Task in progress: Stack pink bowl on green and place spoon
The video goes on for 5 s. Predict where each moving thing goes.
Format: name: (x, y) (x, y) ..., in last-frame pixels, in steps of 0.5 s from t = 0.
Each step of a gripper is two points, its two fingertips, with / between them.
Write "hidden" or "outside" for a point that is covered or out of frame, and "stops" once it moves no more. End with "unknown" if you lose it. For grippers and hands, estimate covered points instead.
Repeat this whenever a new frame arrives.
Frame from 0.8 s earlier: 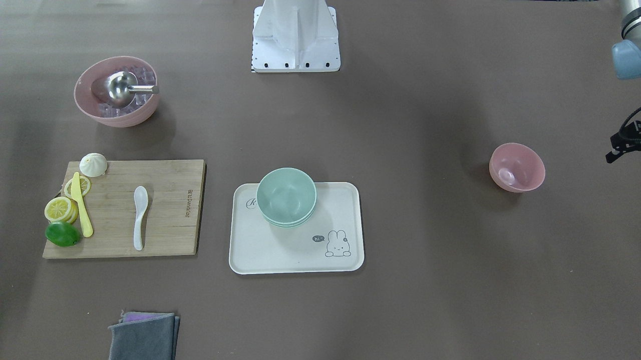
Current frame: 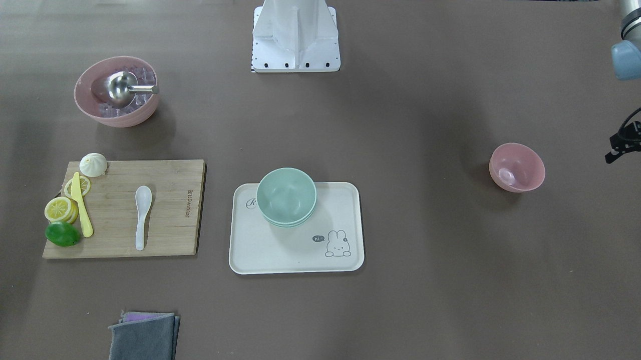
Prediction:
small pink bowl: (517, 167) (517, 167) (517, 167) (517, 167) (517, 167) (513, 169) (495, 176) (478, 184) (420, 185) (322, 179) (294, 185)
robot's left gripper: outside/(610, 161) outside/(609, 160) outside/(606, 154) outside/(604, 158) (605, 168)/(569, 159) (563, 171)/(532, 164) (552, 173)/(535, 170) (526, 182)/(525, 182) (448, 191)/(446, 191) (345, 181)/(343, 181) (316, 185)/(314, 184)
robot's right gripper: outside outside outside outside outside outside outside outside (47, 191)/(6, 196) (122, 201)/(82, 204) (140, 206)/(101, 208)

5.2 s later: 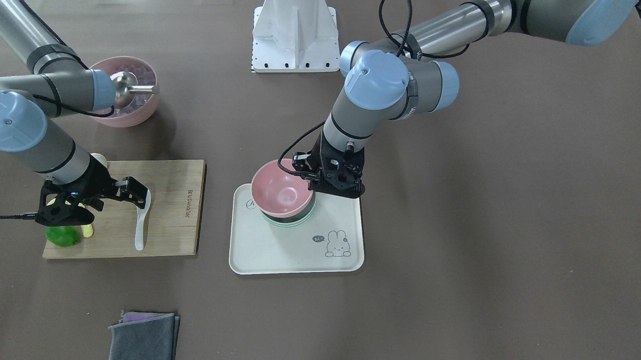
white soup spoon: (141, 215) (141, 215) (154, 213) (196, 208) (238, 202) (272, 199) (276, 203) stops
robot's left gripper: (315, 186)/(312, 186) (331, 190)/(307, 184) (341, 191)/(303, 181) (350, 195)/(312, 186) (457, 201)/(420, 186) (497, 207)/(461, 191) (538, 220)/(500, 206) outside/(603, 215) outside/(616, 200) outside/(618, 197) outside/(618, 195)
robot's right gripper: (143, 207)/(104, 209) (153, 221)/(114, 220) (152, 231)/(129, 230) (156, 228)/(153, 228) (223, 228)/(220, 228) (275, 217)/(271, 216) (178, 227)/(142, 223) outside outside stops

